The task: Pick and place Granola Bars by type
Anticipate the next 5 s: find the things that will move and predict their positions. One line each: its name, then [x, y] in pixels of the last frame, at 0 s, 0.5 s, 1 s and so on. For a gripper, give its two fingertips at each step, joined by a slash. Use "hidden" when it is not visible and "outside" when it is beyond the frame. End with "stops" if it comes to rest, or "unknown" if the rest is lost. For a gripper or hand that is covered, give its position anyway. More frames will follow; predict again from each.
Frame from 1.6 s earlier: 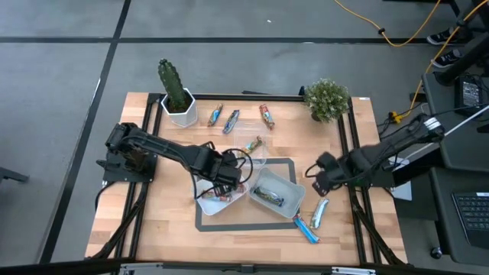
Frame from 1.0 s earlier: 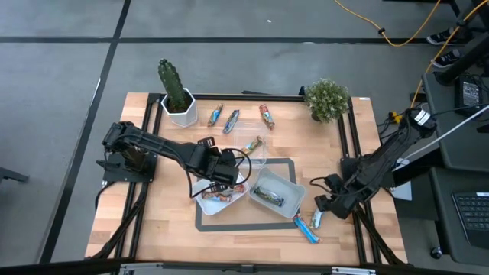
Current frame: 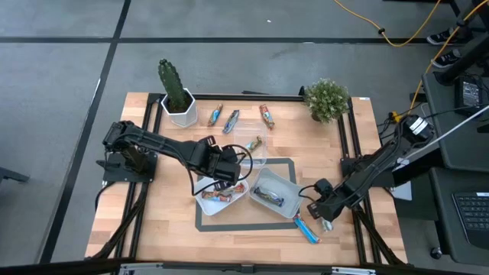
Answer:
white and light blue granola bar: [323, 214] [321, 184] [322, 159] [299, 145] [271, 132] [259, 131] [251, 133] [244, 134] stops
robot's left gripper: [220, 157]/[224, 166] [220, 157]/[224, 166] [231, 147]/[235, 157] [234, 129]/[241, 140] [239, 126]/[245, 137] [238, 127]/[245, 137] [238, 127]/[245, 138] [236, 129]/[242, 140] [233, 127]/[239, 138] [234, 132]/[239, 143] [234, 134]/[238, 146]
robot's right gripper: [319, 208]/[320, 208] [317, 182]/[317, 182] [318, 152]/[319, 151] [297, 140]/[298, 139] [262, 126]/[262, 126] [250, 134]/[250, 133] [246, 130]/[249, 123] [276, 152]/[279, 140] [310, 191]/[313, 182] [313, 212]/[320, 202] [305, 232]/[316, 220]

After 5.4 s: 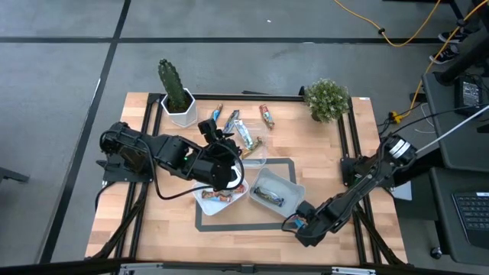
bright blue granola bar: [306, 229] [306, 228] [316, 212] [316, 166] [313, 127] [283, 130] [267, 128] [267, 123] [262, 123] [237, 132] [217, 138]
robot's left gripper: [234, 134]/[238, 146] [234, 135]/[238, 146] [234, 135]/[238, 146] [232, 130]/[238, 141] [238, 129]/[245, 140] [257, 124]/[263, 138] [267, 118]/[273, 135] [273, 116]/[275, 121] [271, 118]/[272, 120] [235, 128]/[235, 129] [222, 147]/[222, 148]
robot's right gripper: [303, 235]/[314, 223] [312, 231]/[312, 230] [320, 217]/[320, 217] [314, 165]/[314, 165] [312, 124]/[312, 124] [269, 132]/[269, 131] [264, 130]/[264, 129] [264, 128]/[264, 128] [268, 128]/[266, 121] [320, 119]/[322, 107] [326, 114]/[329, 103]

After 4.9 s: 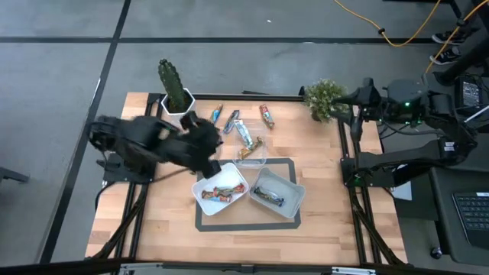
bright blue granola bar: [217, 138] hidden [234, 183] stops
robot's left gripper: [221, 141]/[222, 142] [238, 178]/[238, 179] [233, 181]/[234, 185] [231, 172]/[237, 181] [233, 157]/[240, 165] [226, 143]/[233, 152] [224, 139]/[231, 148] [224, 137]/[231, 147] stops
robot's right gripper: [328, 113]/[331, 102] [314, 123]/[317, 112] [311, 120]/[314, 109] [306, 118]/[309, 107] [287, 109]/[290, 99] [268, 102]/[274, 92] [264, 107]/[273, 97] [266, 114]/[274, 106] [262, 120]/[269, 113] stops

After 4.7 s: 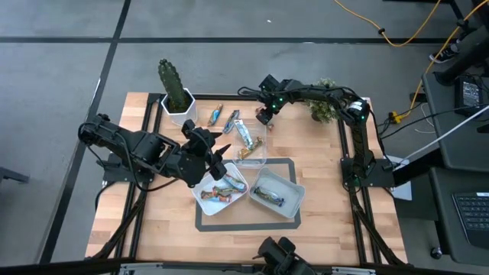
red granola bar: [264, 118] [265, 118] [265, 116] [267, 109] [273, 92] [303, 104] [288, 112] [274, 119] [262, 125] stops
robot's left gripper: [223, 134]/[230, 144] [223, 134]/[230, 143] [223, 134]/[230, 143] [223, 134]/[230, 143] [219, 132]/[227, 141] [217, 127]/[224, 136] [226, 120]/[234, 130] [251, 122]/[256, 134] [261, 114]/[265, 125] [263, 116]/[267, 126] [268, 122]/[268, 123]
robot's right gripper: [262, 118]/[265, 115] [261, 120]/[267, 114] [263, 121]/[267, 117] [264, 112]/[265, 112] [272, 97]/[272, 97] [297, 105]/[297, 105] [278, 127]/[278, 127] [264, 127]/[264, 127] [258, 128]/[257, 127] stops

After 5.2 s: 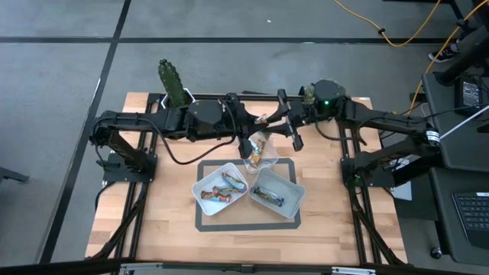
red granola bar: [262, 128] [244, 143] [215, 170] [221, 180] [224, 185] stops
robot's left gripper: [268, 122]/[268, 124] [253, 143]/[253, 144] [220, 173]/[221, 174] [223, 186]/[224, 187] [219, 189]/[221, 193] [217, 187]/[222, 195] [217, 162]/[220, 170] [209, 133]/[214, 143] [211, 105]/[218, 113] [229, 104]/[235, 110] [229, 112]/[235, 120]
robot's right gripper: [262, 129]/[260, 124] [296, 126]/[296, 113] [313, 125]/[315, 114] [306, 129]/[308, 118] [305, 129]/[306, 118] [305, 129]/[306, 118] [296, 131]/[298, 121] [282, 136]/[284, 127] [282, 128]/[286, 119] [282, 122]/[286, 113] [283, 121]/[286, 112]

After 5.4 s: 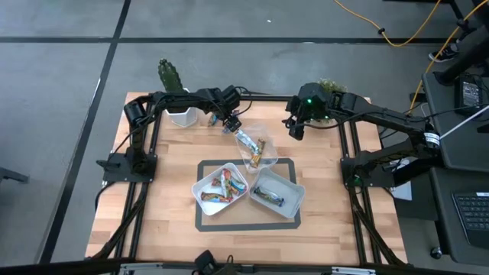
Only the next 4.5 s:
dark blue granola bar: [231, 121] [231, 121] [231, 121] [234, 117] [236, 102] [231, 99] [241, 99] [250, 99] [257, 99] [265, 101]
robot's left gripper: [227, 115]/[234, 123] [227, 117]/[234, 125] [227, 123]/[233, 131] [231, 122]/[231, 123] [234, 104]/[234, 104] [229, 106]/[229, 106] [240, 105]/[240, 106] [248, 105]/[248, 105] [254, 106]/[254, 106] [251, 110]/[252, 114]
robot's right gripper: [283, 121]/[286, 111] [283, 121]/[286, 112] [284, 122]/[287, 112] [285, 123]/[288, 113] [280, 121]/[283, 112] [263, 98]/[263, 87] [260, 99]/[260, 84] [256, 101]/[255, 89] [256, 100]/[255, 93] [261, 98]/[260, 97]

